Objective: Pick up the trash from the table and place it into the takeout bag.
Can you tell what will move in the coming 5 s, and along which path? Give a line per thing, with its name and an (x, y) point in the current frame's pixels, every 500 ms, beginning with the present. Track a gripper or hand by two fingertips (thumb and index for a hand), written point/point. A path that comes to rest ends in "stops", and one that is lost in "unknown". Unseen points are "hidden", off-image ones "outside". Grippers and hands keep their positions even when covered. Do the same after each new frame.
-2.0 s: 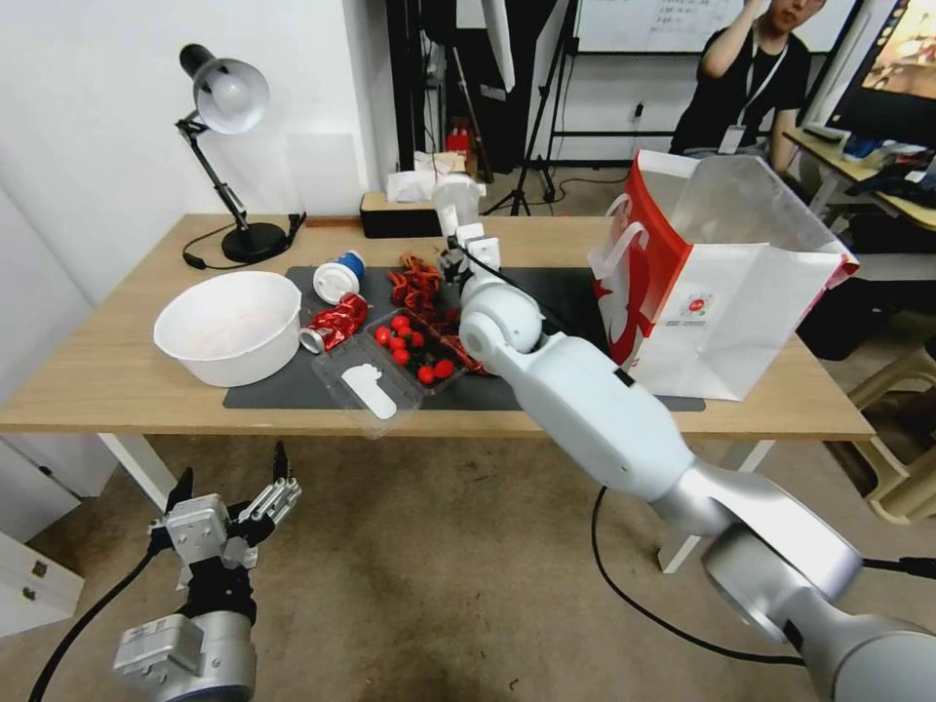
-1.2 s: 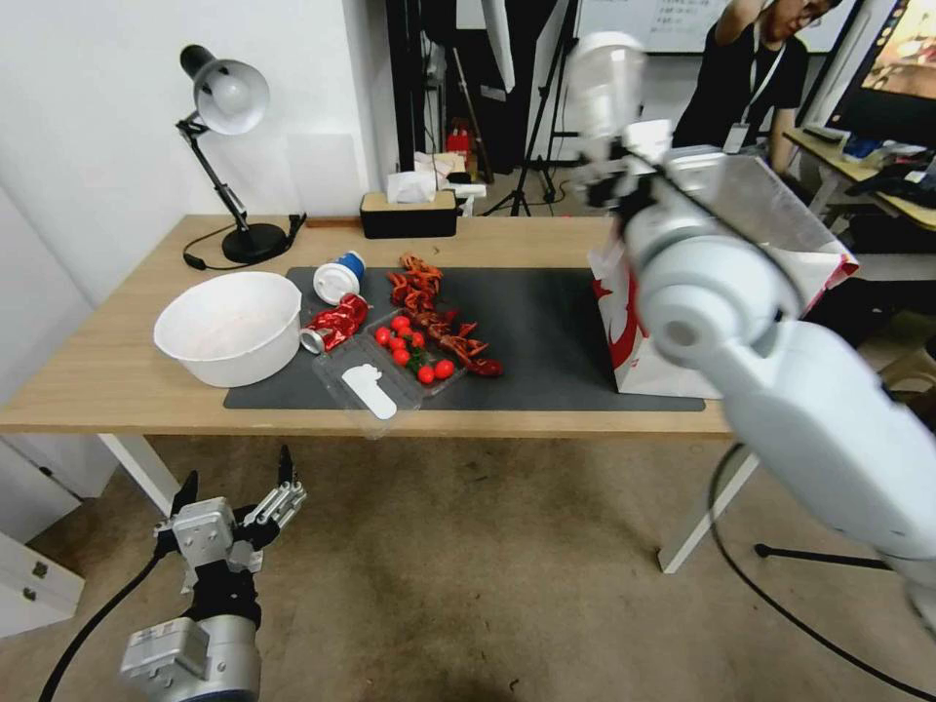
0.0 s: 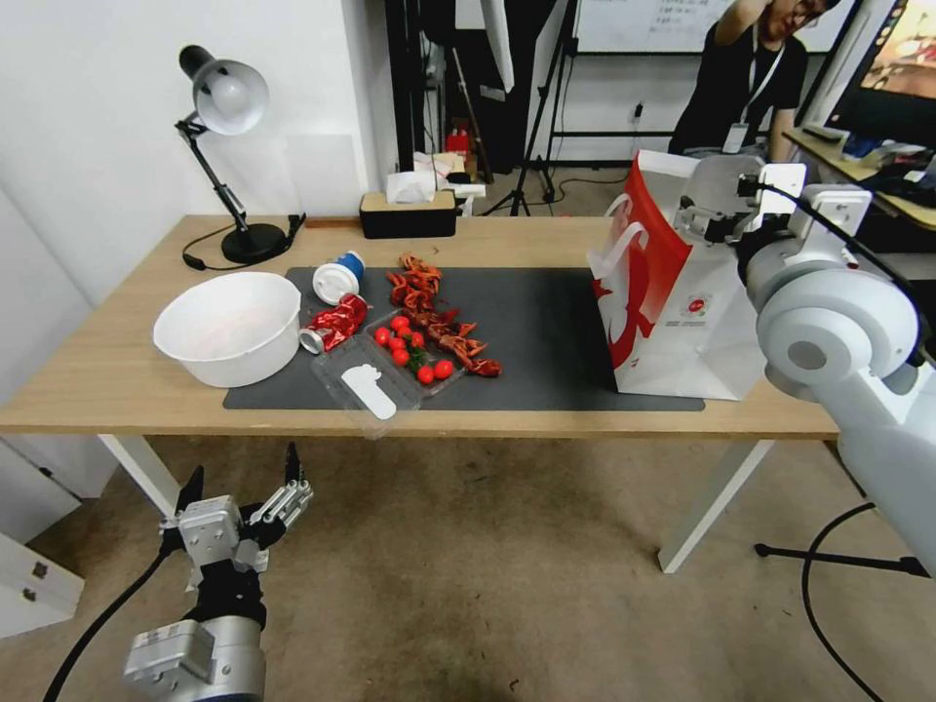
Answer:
robot's left gripper: (204, 468)/(292, 444) (204, 467)/(292, 443) (203, 467)/(292, 443) (206, 467)/(294, 444) (208, 467)/(296, 444) (206, 462)/(293, 440) (212, 409)/(299, 404) (200, 368)/(283, 370) (218, 293)/(288, 315) (265, 270)/(322, 299) (302, 256)/(350, 286)
robot's right gripper: (774, 194)/(688, 192) (759, 176)/(669, 182) (702, 233)/(618, 250) (706, 344)/(627, 354) (712, 432)/(636, 427) (705, 450)/(630, 444) (702, 446)/(627, 442) (684, 430)/(612, 428) (688, 428)/(616, 425) (693, 433)/(619, 430) (700, 435)/(626, 431)

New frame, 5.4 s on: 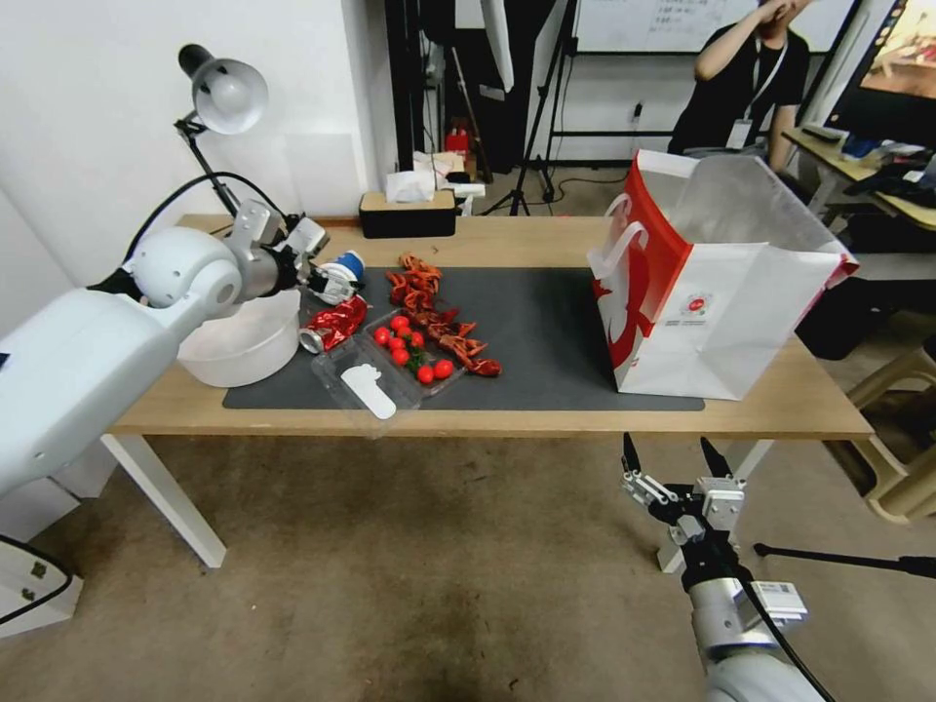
crushed red can: (335, 323) (335, 323) (335, 323) (335, 323) (334, 323) (334, 318) (335, 312) (333, 275) (468, 157) (615, 87) (710, 108)
person's hand: (782, 9)/(791, 1) (780, 16)/(786, 6) (770, 25)/(775, 14) (760, 29)/(764, 18) (756, 29)/(761, 19) (756, 29)/(760, 19) (756, 28)/(760, 19) (758, 32)/(762, 23) outside outside outside
robot's left gripper: (315, 255)/(362, 284) (326, 270)/(371, 297) (329, 283)/(372, 309) (324, 289)/(367, 312) (325, 298)/(366, 318) (339, 308)/(359, 318) (337, 305)/(356, 313) (336, 265)/(356, 271) (457, 110)/(482, 114) (644, 51)/(674, 58) (734, 81)/(765, 94)
robot's right gripper: (704, 437)/(629, 432) (702, 437)/(628, 432) (702, 440)/(628, 435) (703, 441)/(629, 435) (704, 442)/(630, 436) (704, 443)/(630, 437) (704, 443)/(630, 437) (703, 442)/(628, 436) (708, 444)/(632, 438) (714, 447)/(638, 439) (717, 453)/(640, 445)

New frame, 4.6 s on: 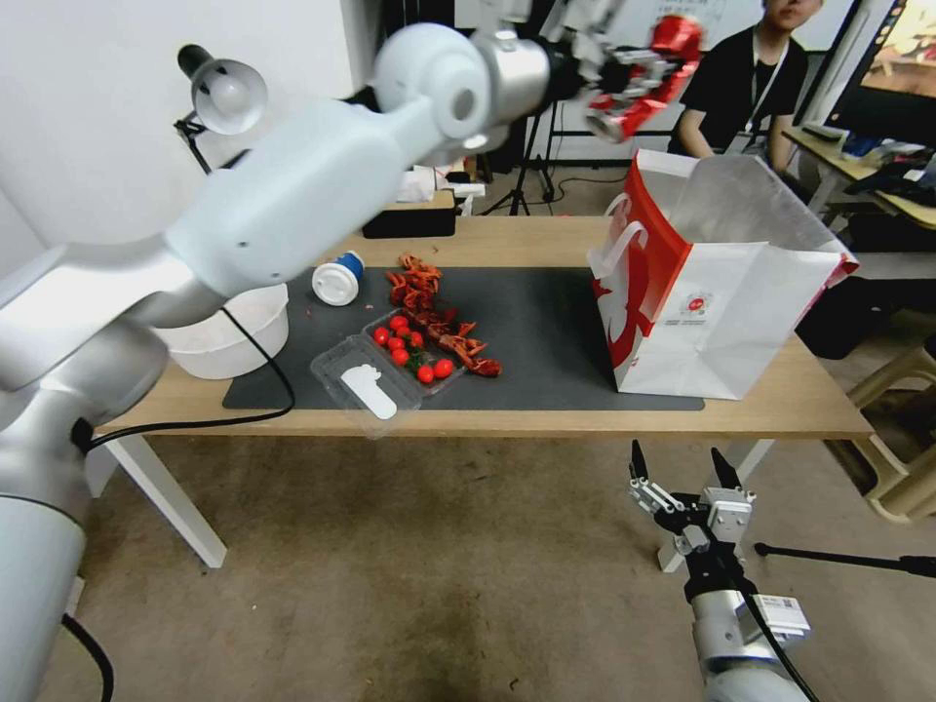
crushed red can: (646, 79) (725, 116) (781, 183) (741, 193) hidden hidden hidden hidden hidden hidden hidden
robot's left gripper: (674, 50)/(706, 58) (747, 96)/(777, 110) (799, 155)/(826, 175) (728, 143)/(773, 175) (623, 71)/(686, 99) (504, 137)/(559, 160) (353, 216)/(414, 236) (260, 319)/(331, 326) (239, 415)/(314, 414) (246, 443)/(318, 439) (256, 369)/(326, 372)
robot's right gripper: (715, 448)/(638, 440) (718, 454)/(641, 445) (718, 456)/(641, 447) (713, 459)/(637, 450) (711, 459)/(634, 451) (710, 458)/(634, 449) (705, 455)/(629, 448) (702, 453)/(625, 447) stops

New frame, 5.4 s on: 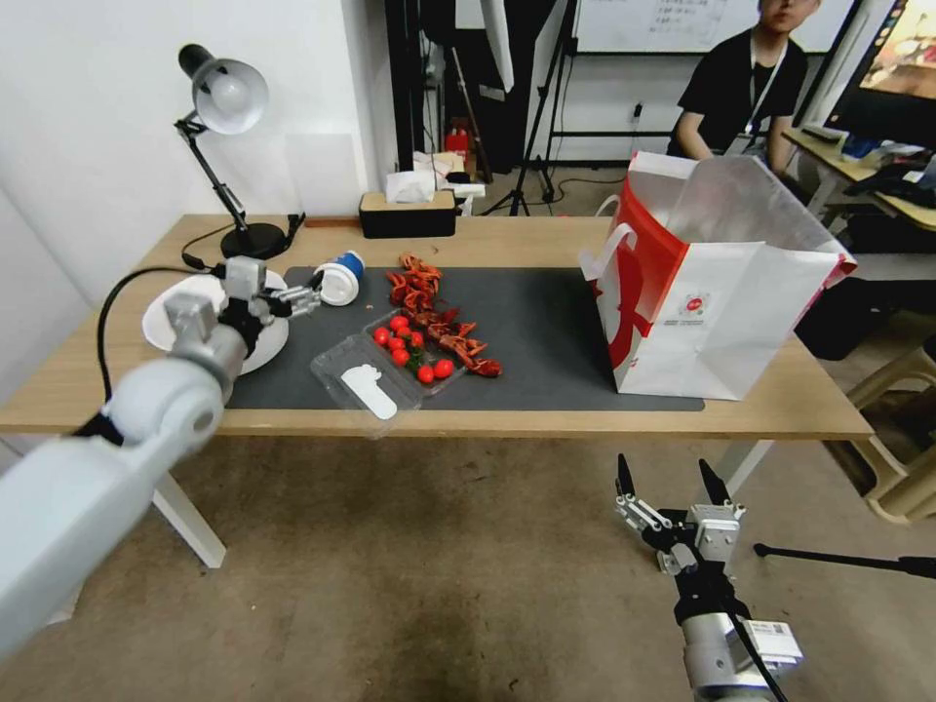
blue paper cup with white lid: (339, 278) (339, 278) (339, 278) (339, 278) (339, 278) (339, 278) (345, 258) (428, 198) (574, 139) (690, 123) (706, 155)
robot's left gripper: (259, 266)/(322, 275) (295, 238)/(351, 247) (308, 251)/(360, 258) (302, 259)/(352, 262) (309, 270)/(357, 268) (312, 279)/(358, 275) (319, 272)/(351, 269) (415, 178)/(450, 183) (550, 133)/(590, 151) (670, 129)/(714, 156) (660, 148)/(711, 181)
robot's right gripper: (702, 459)/(623, 453) (712, 464)/(632, 457) (719, 463)/(638, 454) (720, 465)/(639, 456) (724, 464)/(642, 455) (724, 465)/(642, 455) (724, 465)/(642, 455) (721, 464)/(639, 455) (725, 466)/(642, 457) (730, 471)/(646, 461) (730, 471)/(647, 460)

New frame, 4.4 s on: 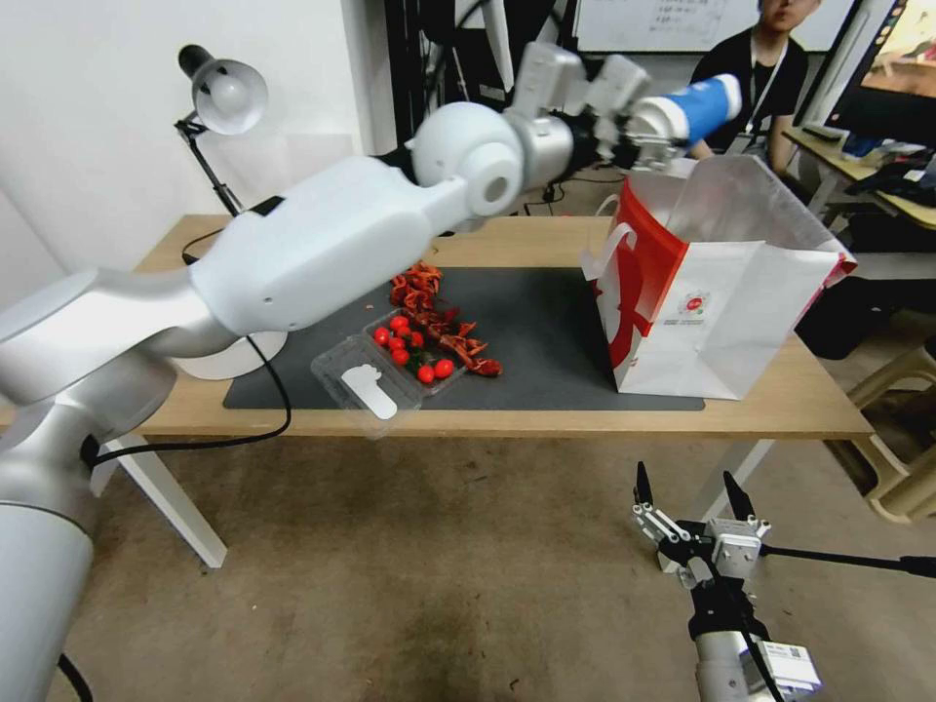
blue paper cup with white lid: (686, 116) (706, 155) hidden hidden hidden hidden hidden hidden hidden hidden hidden
robot's left gripper: (662, 122)/(707, 148) (667, 150)/(709, 177) (647, 132)/(713, 170) (513, 169)/(578, 190) (369, 260)/(429, 279) (307, 341)/(373, 351) (290, 360)/(357, 366) (256, 405)/(327, 403) (235, 435)/(306, 428) stops
robot's right gripper: (728, 471)/(645, 461) (730, 471)/(647, 460) (727, 470)/(644, 460) (728, 469)/(645, 458) (711, 465)/(629, 457) (725, 464)/(640, 454) (729, 460)/(642, 451) (702, 456)/(620, 454) (682, 452)/(605, 455) stops

